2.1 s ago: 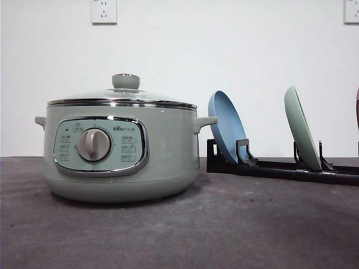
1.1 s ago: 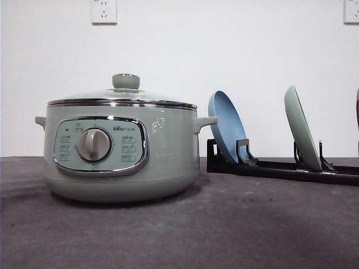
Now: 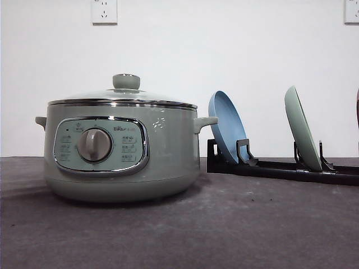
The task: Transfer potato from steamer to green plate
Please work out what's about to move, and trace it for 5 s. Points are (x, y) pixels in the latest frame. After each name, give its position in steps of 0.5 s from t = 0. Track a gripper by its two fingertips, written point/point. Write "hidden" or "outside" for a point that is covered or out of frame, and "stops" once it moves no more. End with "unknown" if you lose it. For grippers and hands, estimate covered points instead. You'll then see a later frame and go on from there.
green plate: (302, 129) (302, 129) (302, 129) (302, 129) (302, 129) (302, 129) (302, 129) (302, 129) (302, 72) (307, 27) (324, 33)
right gripper: outside outside outside outside (279, 3)/(323, 32) (275, 54)/(314, 74) (276, 80)/(304, 95) (284, 94)/(292, 93) outside outside outside

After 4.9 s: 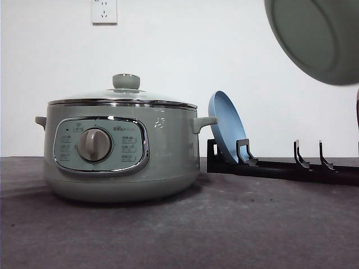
green plate: (324, 27) (326, 58) (317, 113) (310, 185) (305, 211) (305, 220) stops
right gripper: outside (303, 14)/(311, 7) (283, 84)/(294, 75) (270, 185)/(276, 175) (256, 223)/(264, 212) (227, 213)/(258, 196) (252, 117)/(285, 111) (289, 0)/(320, 9) outside outside outside

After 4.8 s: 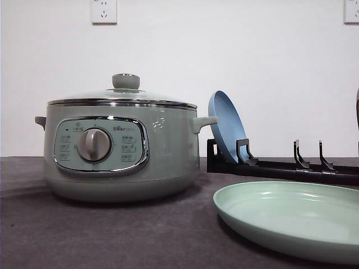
glass steamer lid: (123, 96) (123, 96) (123, 96) (123, 96) (123, 96) (123, 96) (122, 75) (114, 56) (96, 50) (52, 55) (10, 58)
left gripper: outside outside (106, 75)/(145, 66) (107, 87)/(144, 82) (111, 87)/(141, 85) (114, 87)/(139, 87) (112, 63)/(138, 62) (103, 40)/(130, 40) (86, 32)/(113, 34) (45, 38)/(68, 39) (8, 42)/(25, 43)

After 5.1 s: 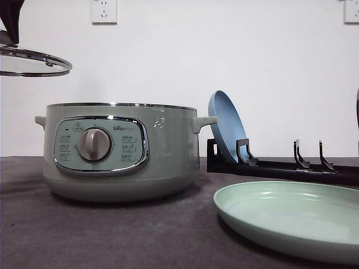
orange-brown potato: hidden hidden hidden hidden hidden hidden hidden hidden (142, 80) (193, 33) (245, 81)
right gripper: outside (188, 0)/(223, 26) (113, 51)/(157, 76) (108, 100)/(147, 110) (107, 127)/(141, 132) (109, 135)/(140, 139) (111, 138)/(138, 142) (111, 145)/(134, 148) (122, 98)/(144, 95) (173, 40)/(199, 32) (222, 87)/(251, 79)

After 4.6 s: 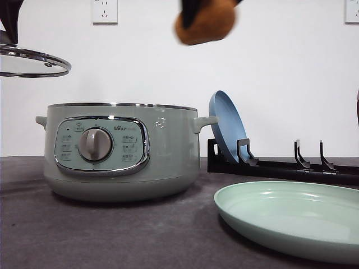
glass steamer lid: (1, 59) (2, 60) (4, 60) (4, 61) (4, 61) (6, 61) (14, 61) (38, 59) (77, 57) (108, 60) (118, 72)
orange-brown potato: (205, 21) (256, 95) (306, 170) (317, 186) (317, 200) stops
left gripper: (0, 44)/(16, 44) (0, 44)/(17, 45) (0, 45)/(19, 46) (0, 45)/(20, 46) (0, 45)/(20, 46) (0, 45)/(22, 46) (5, 45)/(31, 47) (27, 43)/(55, 45) (65, 38)/(92, 41) (97, 40)/(124, 42) (108, 53)/(135, 55)
right gripper: (186, 28)/(212, 20) (231, 102)/(260, 94) (275, 176)/(308, 169) (286, 191)/(319, 184) (288, 168)/(324, 168) (293, 66)/(341, 85) outside outside outside outside outside

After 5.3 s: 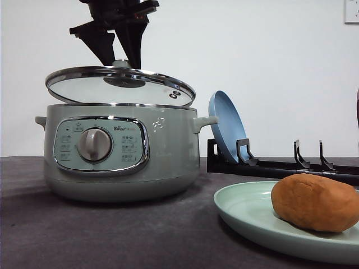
glass steamer lid: (121, 87) (122, 93) (122, 95) stops
left gripper: (111, 70)/(138, 72) (112, 79)/(139, 80) (113, 82)/(139, 83) (113, 84)/(139, 84) (115, 86)/(140, 86) (116, 87)/(141, 87) (115, 84)/(144, 84) (94, 26)/(131, 16) outside outside outside

